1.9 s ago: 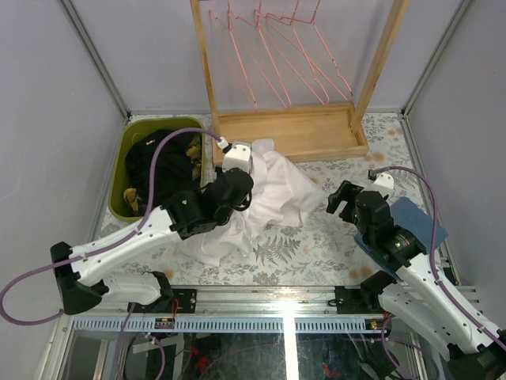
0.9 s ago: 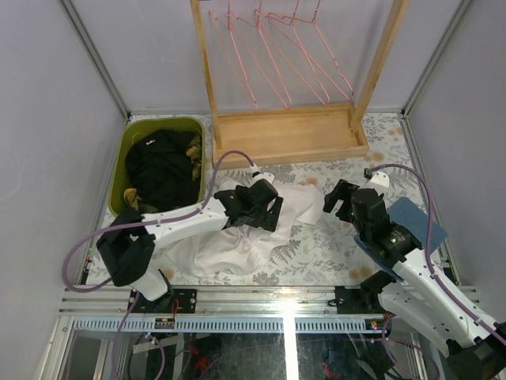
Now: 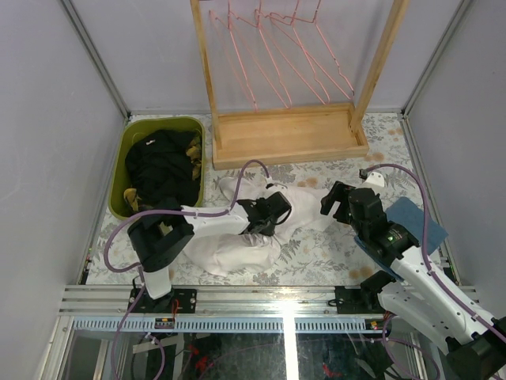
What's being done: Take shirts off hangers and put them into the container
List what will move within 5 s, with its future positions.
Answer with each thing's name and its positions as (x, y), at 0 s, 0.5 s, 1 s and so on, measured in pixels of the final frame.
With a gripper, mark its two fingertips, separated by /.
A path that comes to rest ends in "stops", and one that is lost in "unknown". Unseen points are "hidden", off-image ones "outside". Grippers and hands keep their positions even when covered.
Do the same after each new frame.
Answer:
white shirt: (248, 224) (247, 212) (207, 180) (176, 181) (187, 189) (189, 187) (190, 185) (190, 184) stops
robot's left gripper: (260, 228)/(265, 230) (243, 204)/(244, 204) (163, 163)/(164, 162) (148, 159)/(149, 158) (181, 147)/(182, 147) (172, 153)/(173, 153) (163, 182)/(167, 180) (140, 169)/(167, 154) (173, 165)/(201, 156) (225, 187)/(253, 186) (227, 193)/(252, 193)

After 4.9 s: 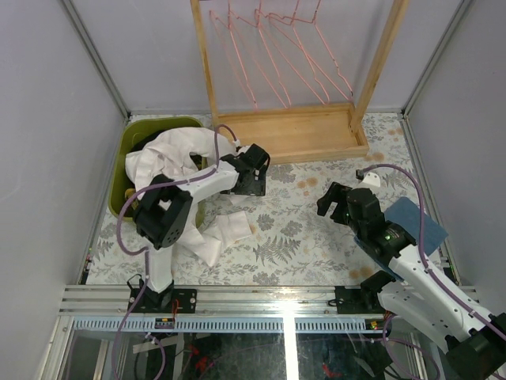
white shirt: (187, 182) (186, 181) (184, 177) (178, 175) (178, 182) stops
robot's left gripper: (228, 192)/(253, 191) (236, 191)/(239, 191) (212, 136)/(213, 136) (153, 154)/(154, 153) (148, 183)/(165, 176) (140, 154)/(167, 140) (166, 162)/(187, 151) (157, 144)/(183, 131) (234, 208)/(258, 214) (226, 228)/(246, 231) (243, 230)/(243, 230)
robot's right gripper: (319, 201)/(342, 207) (320, 201)/(343, 207) (319, 202)/(342, 208) (318, 202)/(341, 208) (319, 202)/(342, 208) (319, 202)/(342, 208) (319, 202)/(343, 208) (302, 204)/(323, 206) (310, 197)/(332, 202) (313, 199)/(335, 205) (313, 201)/(336, 207)

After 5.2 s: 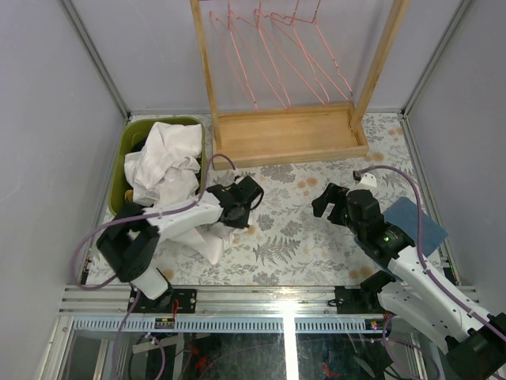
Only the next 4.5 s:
white shirt: (175, 183) (181, 176) (168, 172) (169, 178) (168, 177) (168, 177) (167, 170) (166, 163) (165, 170) (166, 170)
robot's left gripper: (239, 224)/(239, 224) (189, 135)/(189, 135) (138, 118)/(138, 118) (140, 170)/(157, 158) (163, 156)/(191, 145) (166, 209)/(192, 199) (175, 196)/(175, 196) (162, 178)/(163, 178) (159, 197)/(179, 192) (140, 173)/(170, 158)
robot's right gripper: (314, 202)/(337, 207) (314, 203)/(337, 208) (314, 203)/(337, 208) (314, 203)/(337, 209) (311, 205)/(335, 211) (310, 205)/(332, 211) (309, 205)/(332, 211) (311, 205)/(334, 211) (311, 205)/(335, 210) (337, 183)/(364, 188)

